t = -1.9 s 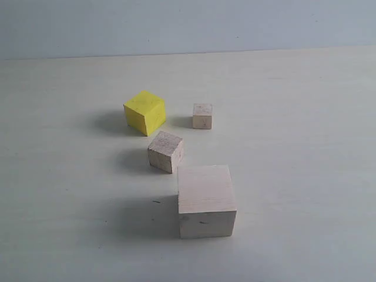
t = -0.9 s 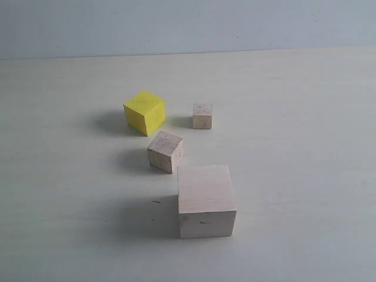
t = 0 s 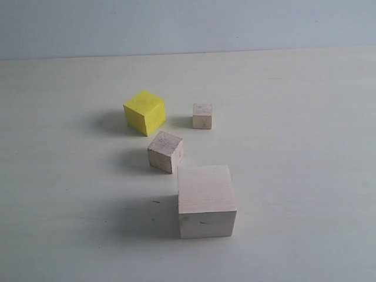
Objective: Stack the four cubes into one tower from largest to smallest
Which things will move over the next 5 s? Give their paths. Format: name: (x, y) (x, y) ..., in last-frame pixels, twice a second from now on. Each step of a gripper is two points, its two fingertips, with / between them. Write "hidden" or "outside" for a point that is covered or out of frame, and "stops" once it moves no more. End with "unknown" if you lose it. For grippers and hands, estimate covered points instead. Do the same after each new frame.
large wooden cube: (207, 201) (207, 201) (207, 201) (207, 201) (207, 201) (207, 201) (197, 189) (186, 174) (181, 167) (177, 162) (178, 162)
medium wooden cube: (166, 152) (166, 152) (166, 152) (166, 152) (166, 152) (166, 152) (166, 152) (165, 150) (163, 144) (161, 140) (161, 140)
robot's left gripper: outside outside outside outside outside/(0, 155) (23, 156)/(23, 156) (26, 155)/(26, 156) (29, 155)/(29, 155) (29, 155)/(30, 155) (54, 164)/(55, 164) (116, 174)/(116, 174)
robot's right gripper: outside (321, 143)/(321, 143) (292, 152)/(292, 152) (281, 180)/(281, 180) (265, 227)/(265, 227) (246, 234)/(246, 234) (216, 223)/(216, 223) (197, 198)/(197, 198) (182, 190)/(182, 190) (182, 141)/(182, 141) (285, 87)/(285, 87)

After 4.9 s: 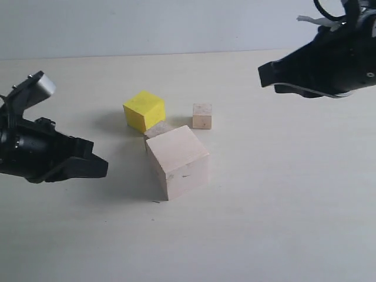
large wooden cube: (177, 162) (178, 161) (182, 160) (183, 159) (182, 157) (182, 157) (185, 158) stops
robot's left gripper: (107, 170)/(107, 170) (153, 160)/(154, 160) (156, 154)/(156, 154) (158, 148)/(158, 148) (161, 138)/(161, 138) (152, 159)/(153, 159) (155, 166)/(155, 166) (158, 164)/(158, 164) (162, 146)/(162, 146) (164, 137)/(165, 137) (155, 94)/(155, 94)
robot's right gripper: (272, 86)/(272, 86) (313, 88)/(313, 88) (339, 72)/(339, 72) (338, 80)/(339, 80) (338, 79)/(338, 79) (338, 79)/(338, 79) (338, 78)/(338, 78) (338, 79)/(338, 79) (339, 83)/(339, 83) (339, 83)/(339, 83) (341, 91)/(342, 91)

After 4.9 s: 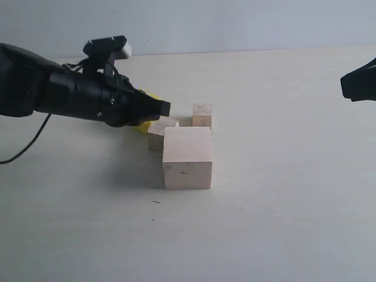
yellow cube: (145, 112) (145, 112) (145, 112) (145, 112) (145, 112) (145, 112) (145, 112) (145, 93) (146, 91) (157, 102) (177, 121)
robot's left gripper: (160, 113)/(160, 113) (151, 62)/(152, 62) (124, 71)/(125, 71) (124, 68)/(131, 72) (123, 82)/(146, 103) (137, 85)/(159, 106) (141, 92)/(162, 113) (141, 79)/(163, 96) (122, 54)/(142, 76) (177, 80)/(176, 113) (193, 98)/(191, 130)
robot's right gripper: (341, 88)/(341, 88) (342, 92)/(342, 92) (342, 93)/(342, 93) (344, 100)/(345, 100) (345, 100)/(345, 100) (345, 100)/(345, 100) (344, 98)/(344, 98) (342, 121)/(342, 121) (342, 123)/(342, 123) stops

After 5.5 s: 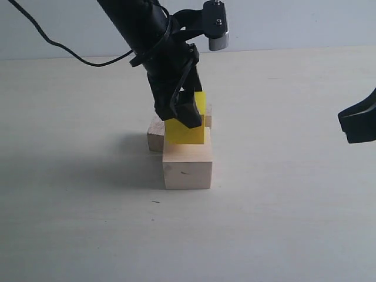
yellow cube: (185, 118) (183, 125) (187, 124) (186, 125) (186, 125) (187, 128) stops
robot's left gripper: (199, 95)/(197, 126) (196, 102)/(196, 132) (198, 102)/(199, 131) (196, 102)/(198, 131) (196, 105)/(199, 134) (196, 104)/(200, 134) (198, 107)/(201, 137) (194, 109)/(196, 140) (191, 110)/(191, 141) (190, 90)/(189, 123) (145, 60)/(145, 61)
robot's right gripper: (339, 124)/(340, 124) (337, 139)/(337, 139) (335, 137)/(335, 137) stops

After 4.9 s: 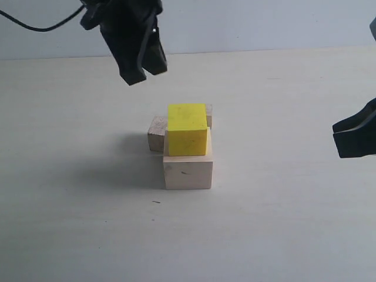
medium wooden cube: (163, 135) (163, 135) (163, 135) (163, 135) (163, 135) (163, 135) (157, 132) (141, 128) (108, 131) (95, 133) (95, 133)
robot's left gripper: (160, 64)/(161, 71) (112, 42)/(112, 42) (134, 78)/(135, 78) (149, 100)/(149, 101) (163, 112)/(163, 112) (161, 123)/(161, 123) (155, 122)/(155, 122) (138, 118)/(138, 118) (101, 120)/(102, 120) (88, 90)/(90, 91) (84, 81)/(109, 101)

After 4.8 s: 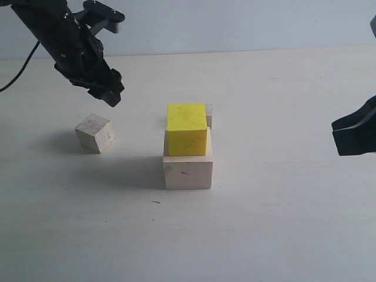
medium wooden cube: (95, 133) (95, 133) (95, 133) (94, 134) (90, 126) (93, 81) (151, 76) (170, 91) (178, 92) (182, 97) (185, 102)
robot's left gripper: (92, 85)/(116, 102) (79, 90)/(108, 111) (83, 111)/(111, 131) (86, 118)/(113, 137) (77, 121)/(98, 137) (79, 68)/(98, 88) (155, 52)/(159, 82) (176, 75)/(175, 106) (185, 71)/(185, 102) (186, 79)/(187, 110) (190, 82)/(191, 113)

